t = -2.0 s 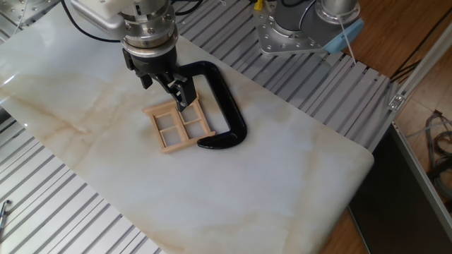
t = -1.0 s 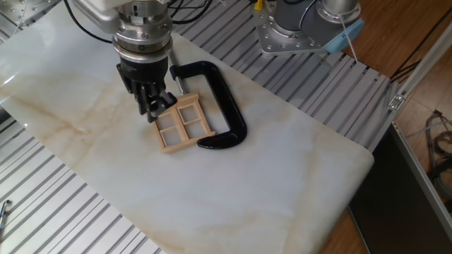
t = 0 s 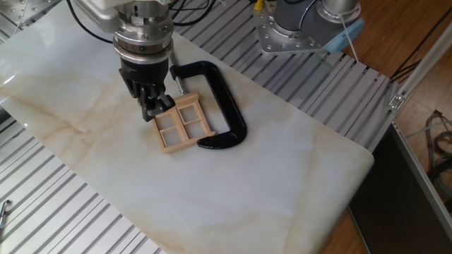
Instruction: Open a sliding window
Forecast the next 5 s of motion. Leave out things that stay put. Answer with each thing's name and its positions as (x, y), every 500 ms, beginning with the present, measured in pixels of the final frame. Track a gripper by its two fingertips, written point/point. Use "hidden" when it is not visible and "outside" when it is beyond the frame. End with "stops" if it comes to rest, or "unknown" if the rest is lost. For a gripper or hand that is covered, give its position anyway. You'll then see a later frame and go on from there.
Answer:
gripper: (149, 118)/(149, 117) (164, 111)/(164, 111) (173, 106)/(173, 106) (171, 106)/(171, 106) (166, 112)/(166, 112) (164, 116)/(164, 116) (163, 117)/(163, 117) (164, 112)/(164, 112) (168, 100)/(168, 100) (169, 101)/(168, 101) (165, 108)/(165, 108)

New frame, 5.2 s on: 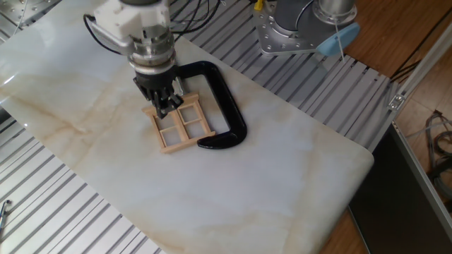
gripper: (163, 116)/(163, 116) (161, 129)/(160, 129) (161, 135)/(161, 135) (167, 138)/(167, 138) (168, 138)/(168, 138) (168, 137)/(168, 137) (169, 136)/(169, 135) (170, 134)/(170, 134) (171, 134)/(171, 134) (175, 134)/(174, 134) (175, 137)/(175, 137)

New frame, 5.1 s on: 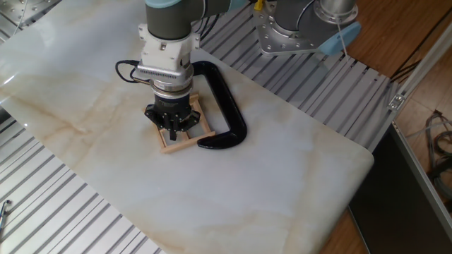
gripper: (175, 138)/(175, 138) (175, 138)/(174, 138) (174, 135)/(174, 135) (174, 133)/(173, 133) (173, 132)/(173, 132) (173, 130)/(172, 130) (172, 128)/(172, 128) (172, 126)/(172, 126) (171, 125)/(171, 125) (171, 123)/(171, 123) (171, 121)/(170, 121)

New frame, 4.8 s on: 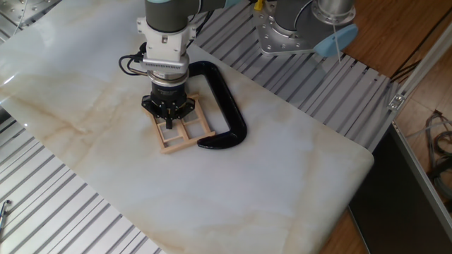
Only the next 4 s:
wooden sliding window sash: (169, 131) (168, 128) (166, 124) stops
gripper: (171, 122)/(171, 122) (170, 120)/(170, 120) (168, 117)/(167, 117) (166, 116)/(166, 116) (168, 117)/(168, 117) (166, 116)/(165, 116) (154, 103)/(154, 103) (153, 98)/(152, 98) (151, 100)/(151, 100)

